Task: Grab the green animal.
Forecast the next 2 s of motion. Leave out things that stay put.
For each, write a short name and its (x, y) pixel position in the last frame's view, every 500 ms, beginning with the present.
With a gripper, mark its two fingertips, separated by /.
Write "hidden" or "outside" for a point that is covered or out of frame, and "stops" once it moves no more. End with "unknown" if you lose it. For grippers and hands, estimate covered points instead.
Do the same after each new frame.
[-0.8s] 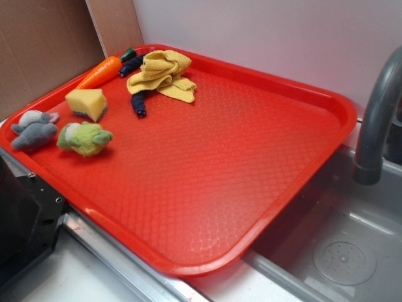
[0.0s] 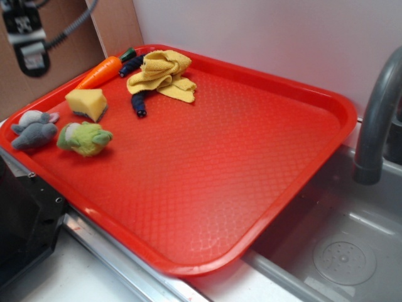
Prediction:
green plush animal: (85, 139) (85, 139) (82, 147) (49, 151) (30, 154)
robot's right gripper: (36, 43)/(45, 63) (62, 85)/(58, 116) (98, 129)/(92, 160) (79, 153)/(74, 175) (53, 123)/(54, 138)

